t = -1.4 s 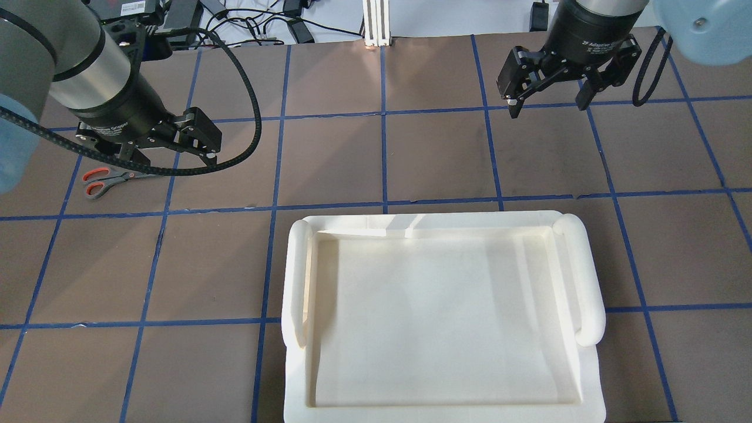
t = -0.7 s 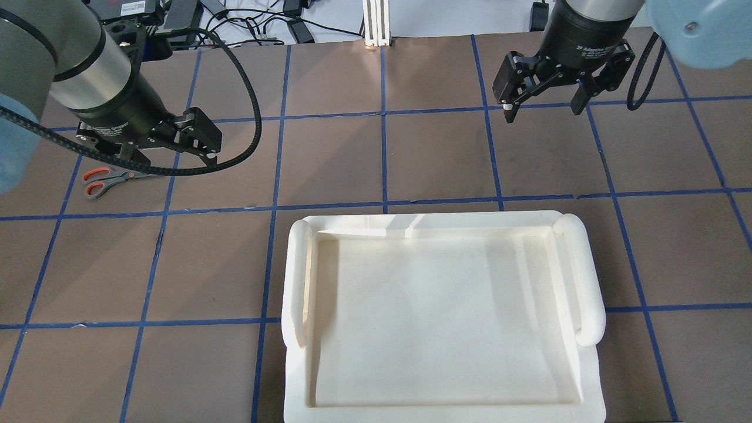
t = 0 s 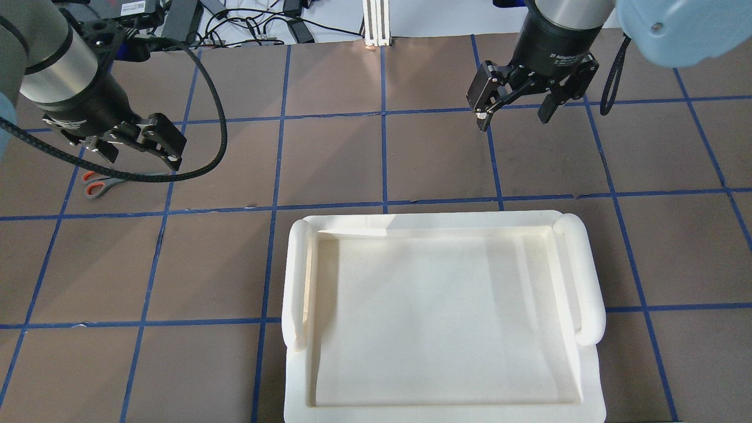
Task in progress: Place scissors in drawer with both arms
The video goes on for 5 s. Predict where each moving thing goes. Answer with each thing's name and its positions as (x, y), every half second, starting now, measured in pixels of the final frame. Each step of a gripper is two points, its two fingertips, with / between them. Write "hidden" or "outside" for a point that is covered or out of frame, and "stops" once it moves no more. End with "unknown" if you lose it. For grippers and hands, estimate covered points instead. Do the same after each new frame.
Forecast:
robot's left gripper: (117, 159)/(174, 166) (69, 153)/(107, 178) (81, 153)/(102, 184) (87, 155)/(93, 190) (105, 158)/(104, 193) (113, 165)/(109, 198) (120, 167)/(114, 200) (123, 168)/(118, 199) (128, 167)/(122, 198) (129, 170)/(125, 194) (127, 173)/(124, 188)
robot's right gripper: (481, 129)/(537, 121) (448, 162)/(495, 140) (440, 184)/(470, 151) (439, 195)/(454, 158) (433, 194)/(439, 156) (423, 206)/(423, 169) (416, 221)/(412, 185) (418, 227)/(413, 191) (420, 234)/(415, 199) stops

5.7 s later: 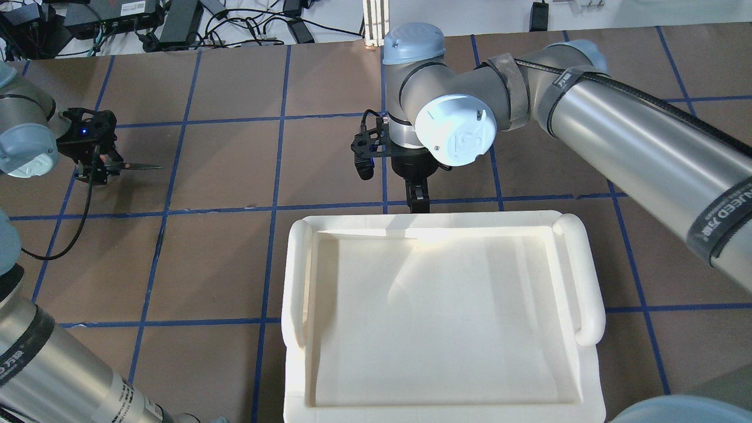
orange-handled scissors: (114, 168) (117, 151) stops
wooden drawer with white handle: hidden hidden hidden (416, 244) (415, 237) (414, 229) (413, 221) (413, 214) (413, 206) (412, 201) (413, 197)
robot's left gripper: (124, 164)/(121, 178) (130, 148)/(126, 162) (136, 138)/(132, 154) (137, 138)/(133, 154) (131, 140)/(126, 156) stops
robot's right gripper: (419, 233)/(414, 198) (418, 227)/(413, 192) (420, 219)/(415, 184) (416, 206)/(411, 172) (411, 197)/(407, 163) (409, 190)/(405, 156) (412, 181)/(408, 148) (414, 173)/(410, 140) (410, 166)/(406, 133) (408, 160)/(405, 127) (407, 158)/(404, 124)

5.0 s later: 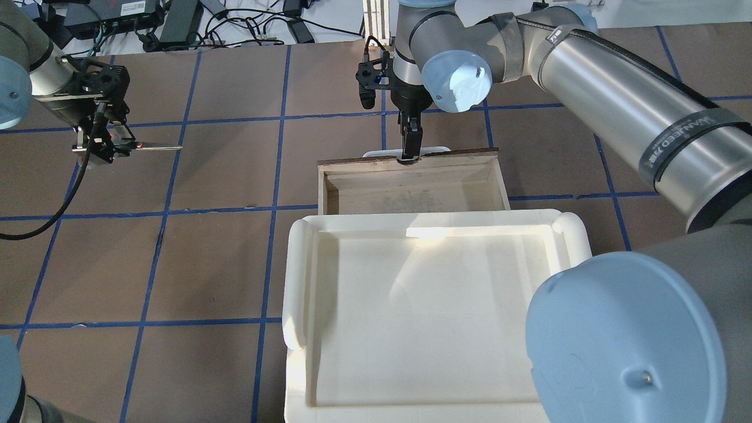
orange-handled scissors: (121, 148) (122, 148) (122, 147) (136, 141) (190, 134) (251, 134) (303, 151) (348, 173) (371, 190) (381, 196) (382, 201)
robot's left gripper: (135, 144)/(130, 160) (136, 145)/(131, 160) (136, 144)/(131, 159) (148, 136)/(143, 151) (198, 130)/(193, 145) (258, 130)/(253, 147) (312, 148)/(308, 165) (352, 166)/(348, 184) (373, 182)/(368, 200) (385, 189)/(381, 206) (390, 192)/(385, 209)
robot's right gripper: (407, 158)/(404, 124) (409, 154)/(406, 120) (408, 152)/(406, 118) (417, 137)/(417, 101) (461, 118)/(464, 82) (502, 109)/(519, 75) (509, 101)/(545, 72) (511, 95)/(559, 76) (508, 101)/(562, 89) (510, 101)/(568, 95) (512, 105)/(571, 101)

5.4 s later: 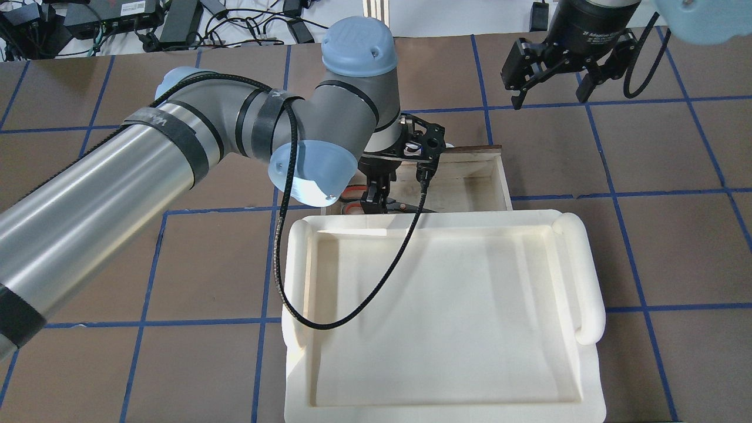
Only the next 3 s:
robot's left gripper: (391, 185)/(384, 214) (385, 159)/(386, 199) (341, 125)/(372, 160) (247, 109)/(298, 119) (185, 123)/(240, 121) (168, 138)/(226, 133) (167, 157)/(226, 152)
robot's right gripper: (518, 104)/(578, 99) (546, 99)/(610, 89) (542, 110)/(606, 101) (546, 117)/(613, 110) (566, 114)/(641, 104) (561, 122)/(634, 112) (555, 125)/(628, 116)

